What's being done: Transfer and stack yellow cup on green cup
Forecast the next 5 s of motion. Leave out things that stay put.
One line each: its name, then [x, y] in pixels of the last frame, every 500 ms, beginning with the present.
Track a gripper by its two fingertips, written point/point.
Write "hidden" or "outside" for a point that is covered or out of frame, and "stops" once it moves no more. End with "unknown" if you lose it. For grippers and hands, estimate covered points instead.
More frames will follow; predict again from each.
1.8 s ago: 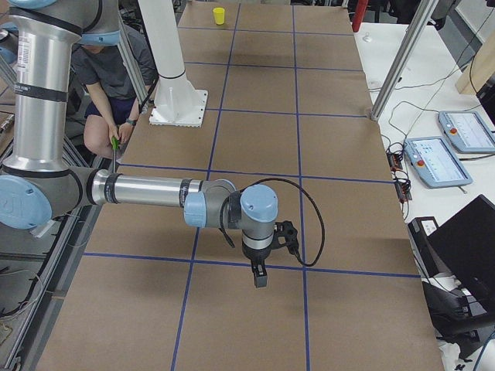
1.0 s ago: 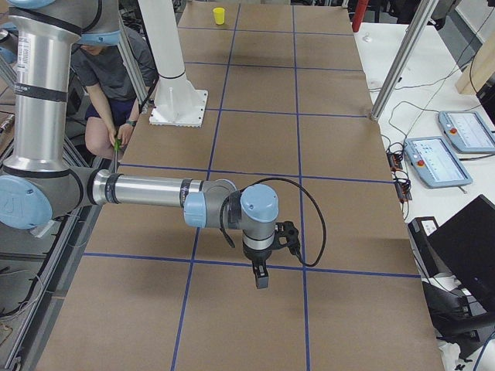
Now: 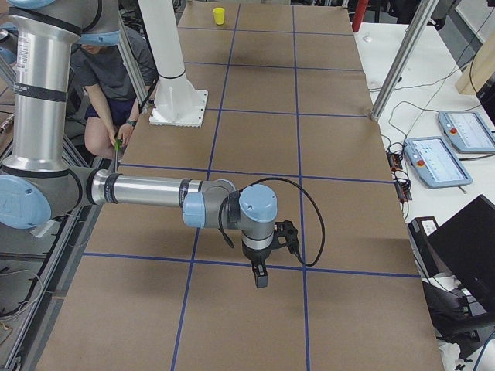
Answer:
robot's right gripper: [254, 255]/[260, 283] [253, 256]/[259, 284] [249, 259]/[255, 286] [244, 262]/[249, 290] [240, 264]/[245, 292] [242, 263]/[248, 290] [239, 262]/[246, 289] [239, 261]/[245, 288] stops

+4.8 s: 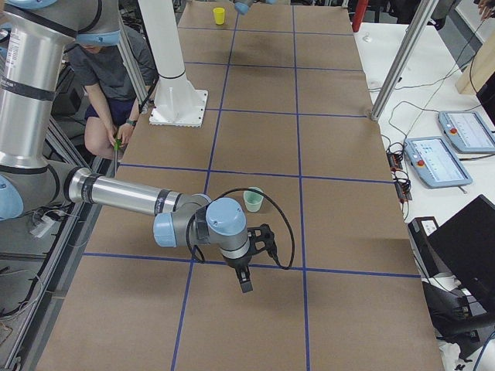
robot's left gripper: outside outside [228, 8]/[237, 6] [227, 13]/[235, 10] [224, 16]/[230, 13] [222, 19]/[228, 16] [221, 21]/[227, 16] [217, 20]/[222, 16] [215, 20]/[219, 15] stops
robot's right gripper: [240, 259]/[248, 286] [241, 258]/[249, 285] [242, 257]/[250, 284] [242, 255]/[250, 282] [244, 252]/[252, 279] [244, 251]/[252, 278] stops

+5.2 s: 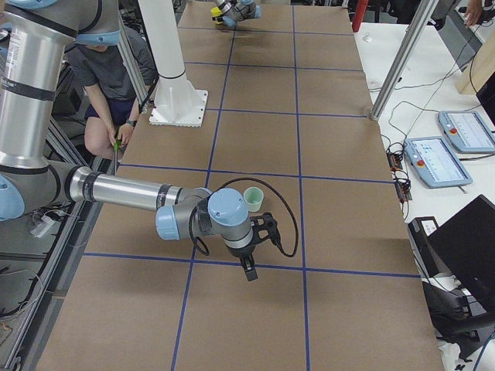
robot's left gripper: [212, 21]/[216, 16] [211, 21]/[214, 17] [211, 20]/[214, 16] [210, 15]/[213, 11] [211, 5]/[216, 2] outside outside outside outside outside outside
robot's right gripper: [244, 248]/[253, 275] [244, 248]/[253, 274] [246, 247]/[254, 273] [248, 246]/[257, 272] [250, 245]/[259, 271] [251, 245]/[260, 271] [254, 243]/[263, 269] [260, 240]/[270, 266] stops

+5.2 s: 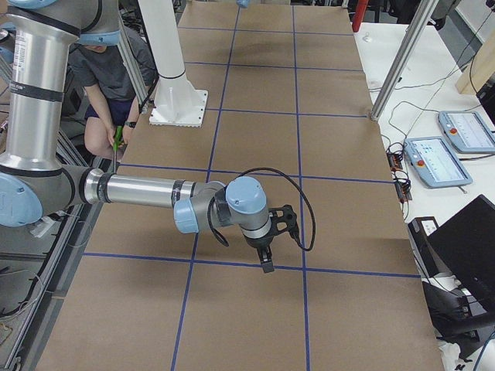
yellow cup: hidden hidden hidden hidden [312, 2] [303, 15] [287, 38] [273, 45] [262, 48] hidden hidden
robot's left gripper: outside outside outside outside outside [312, 19]/[307, 23] [296, 44]/[285, 48] [272, 62]/[259, 62] [268, 59]/[253, 60] [271, 55]/[257, 57] [274, 55]/[259, 58]
robot's right gripper: [263, 240]/[270, 267] [263, 240]/[269, 267] [263, 239]/[269, 266] [263, 229]/[270, 256] [268, 219]/[275, 246] [287, 194]/[299, 218] [300, 168]/[313, 191] [308, 120]/[317, 143] [299, 72]/[304, 94] [276, 42]/[276, 64] [270, 37]/[268, 58]

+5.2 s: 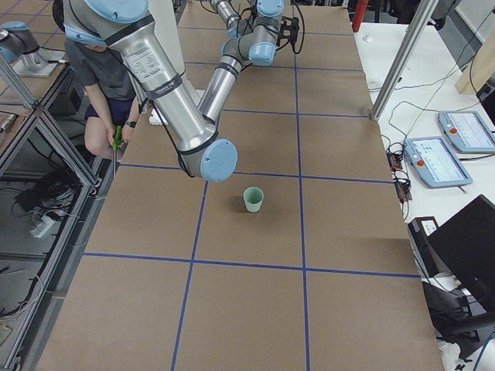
robot's right gripper: [270, 38]/[269, 59] [270, 43]/[268, 63] [269, 46]/[267, 65] [267, 46]/[266, 65] [265, 48]/[265, 67] [264, 48]/[263, 66] [264, 49]/[264, 61] [265, 52]/[265, 59] [265, 55]/[265, 56] [266, 57]/[266, 58] [276, 66]/[276, 66]

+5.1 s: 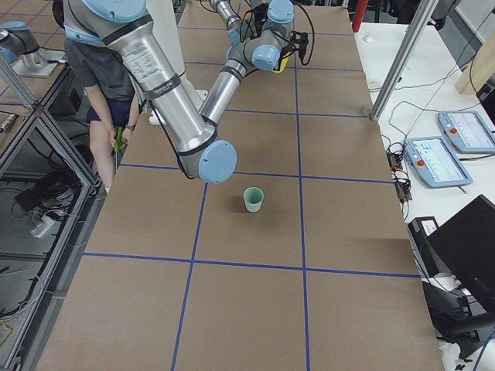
yellow cup: [278, 61] [287, 87] [296, 112] [289, 138] [278, 165] [270, 172] [261, 177] [253, 183] [253, 191] stops
robot's left gripper: [280, 53]/[261, 57] [292, 52]/[274, 59] [308, 42]/[294, 51] [314, 19]/[304, 30] outside/[301, 4] outside outside outside stops
robot's right gripper: [278, 67]/[278, 68] [290, 89]/[290, 90] [297, 117]/[297, 118] [290, 149]/[290, 150] [280, 172]/[280, 173] [271, 183]/[271, 184] [259, 189]/[259, 190] [253, 187]/[253, 188] [254, 197]/[254, 198] stops

